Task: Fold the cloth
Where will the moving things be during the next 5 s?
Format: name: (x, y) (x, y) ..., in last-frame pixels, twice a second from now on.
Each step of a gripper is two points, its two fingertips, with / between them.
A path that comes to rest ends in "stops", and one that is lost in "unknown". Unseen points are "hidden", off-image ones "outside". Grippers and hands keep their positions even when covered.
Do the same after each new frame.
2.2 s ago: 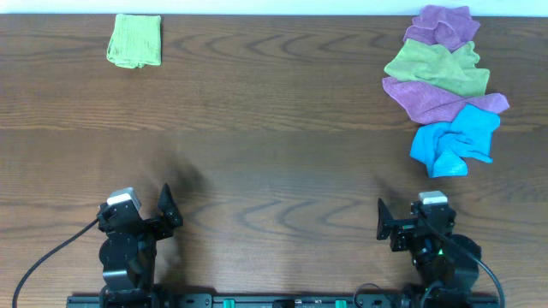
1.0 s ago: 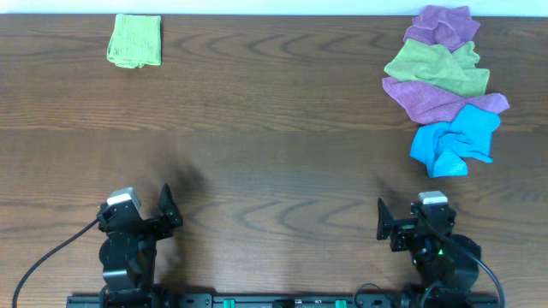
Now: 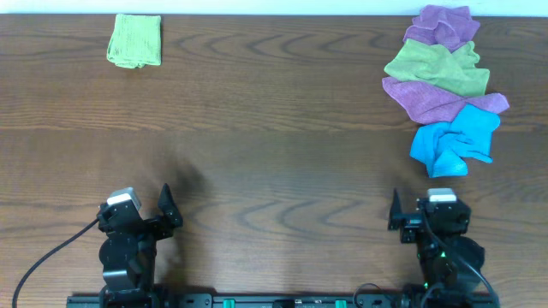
blue cloth: (455, 141) (455, 141) (455, 141) (455, 141) (443, 137) (353, 152) (264, 168) (246, 171) stops
right gripper: (396, 188)/(397, 195) (437, 169)/(436, 175) (429, 142)/(431, 152) (436, 157)/(439, 161) (434, 115)/(437, 121) (380, 117)/(385, 123) (327, 118)/(332, 125) (307, 159)/(313, 163) (305, 179)/(310, 179) (304, 181)/(308, 180) (302, 171)/(305, 171)

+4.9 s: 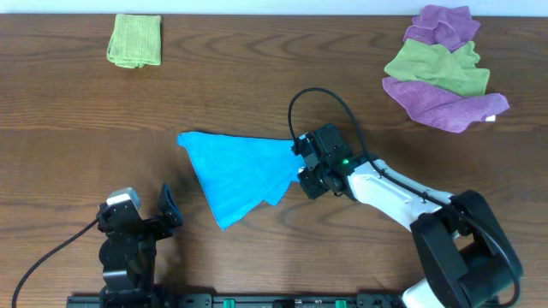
blue cloth: (246, 171) (245, 169) (337, 92) (345, 110) stops
right gripper: (302, 177)/(306, 177) (299, 145)/(302, 146) (348, 69)/(352, 72) (279, 122)/(287, 127) (296, 103)/(302, 105) (304, 94)/(310, 95) (306, 93)/(312, 95) (307, 97)/(313, 98) (307, 92)/(313, 93) (309, 92)/(314, 94) (316, 100)/(320, 100)

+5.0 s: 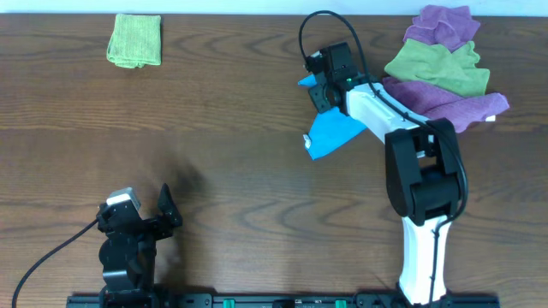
blue cloth: (346, 110) (348, 111) (348, 111) (348, 111) (348, 111) (348, 111) (347, 111) (329, 120) (311, 129) (294, 138) (294, 138)
right gripper: (316, 100)/(320, 100) (325, 104)/(330, 104) (341, 111)/(346, 110) (357, 119)/(362, 117) (372, 127)/(378, 124) (372, 121)/(377, 119) (371, 110)/(375, 109) (350, 104)/(355, 105) (330, 99)/(335, 101) (309, 94)/(315, 98) (291, 138)/(298, 142)

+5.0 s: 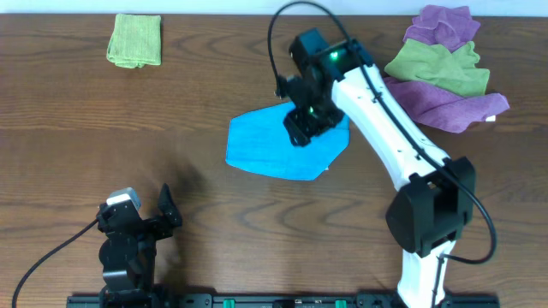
blue cloth: (294, 138) (294, 138) (294, 138) (294, 138) (294, 138) (294, 138) (294, 138) (294, 138) (294, 138) (292, 143) (290, 149)
left gripper: (165, 184)/(163, 190) (165, 184)/(163, 190) (180, 184)/(171, 188) (200, 184)/(182, 186) (220, 184)/(194, 184) (257, 178)/(248, 180) (263, 163)/(257, 164) (259, 161)/(254, 162) (255, 161)/(250, 160) (253, 168)/(248, 167) (252, 177)/(246, 175)
right gripper: (289, 136)/(296, 139) (318, 171)/(326, 177) (328, 176)/(335, 182) (330, 170)/(337, 175) (332, 164)/(338, 169) (347, 159)/(353, 162) (356, 151)/(361, 155) (357, 146)/(362, 150) (358, 141)/(364, 145) (352, 142)/(357, 145) (344, 146)/(348, 148)

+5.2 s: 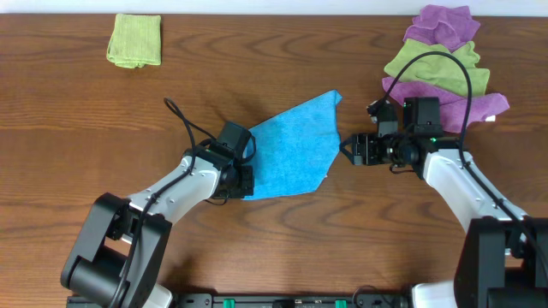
blue cloth: (289, 152) (289, 152) (288, 152) (286, 153) (286, 155) (287, 158) (286, 160) (285, 162) (284, 165) (284, 169) (283, 174)
left gripper: (251, 181)/(246, 180) (252, 181)/(247, 180) (253, 181)/(248, 180) (254, 181)/(249, 179) (252, 183)/(247, 181) (249, 185)/(244, 183) (246, 188)/(241, 185) (243, 191)/(238, 188) (240, 191)/(234, 189) (234, 180)/(229, 180) (229, 170)/(224, 171)
right gripper: (340, 147)/(344, 149) (330, 146)/(334, 148) (320, 149)/(324, 151) (312, 165)/(315, 166) (321, 172)/(325, 173) (334, 178)/(338, 179) (338, 184)/(343, 186) (328, 191)/(333, 192) (321, 194)/(326, 196) (324, 186)/(329, 188) (327, 178)/(332, 181)

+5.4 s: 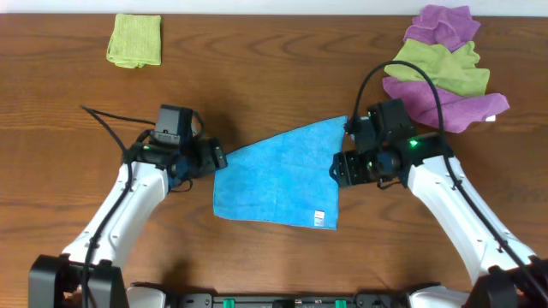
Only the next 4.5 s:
blue cloth: (283, 177) (283, 177) (283, 177) (283, 177) (283, 177) (283, 177) (294, 159) (322, 114) (335, 85) (301, 111)
left gripper: (225, 161)/(220, 163) (234, 163)/(229, 164) (241, 164)/(236, 165) (247, 166)/(242, 166) (247, 165)/(243, 165) (248, 163)/(244, 164) (242, 155)/(237, 156) (225, 136)/(220, 139) (212, 121)/(206, 124) (210, 118)/(204, 122)
right gripper: (330, 172)/(335, 175) (329, 156)/(335, 158) (331, 140)/(336, 142) (332, 127)/(337, 128) (331, 123)/(336, 125) (330, 120)/(334, 121) (334, 98)/(337, 100) (343, 49)/(347, 51) (329, 27)/(333, 29) (239, 92)/(246, 96)

